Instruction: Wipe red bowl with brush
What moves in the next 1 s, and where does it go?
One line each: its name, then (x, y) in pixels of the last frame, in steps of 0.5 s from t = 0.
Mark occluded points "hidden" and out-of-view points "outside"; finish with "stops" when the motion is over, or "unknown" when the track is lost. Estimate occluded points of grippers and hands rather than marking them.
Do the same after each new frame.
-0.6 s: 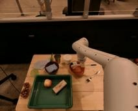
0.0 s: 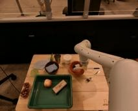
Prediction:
white brush with black handle: (86, 68) (87, 67) (85, 66)

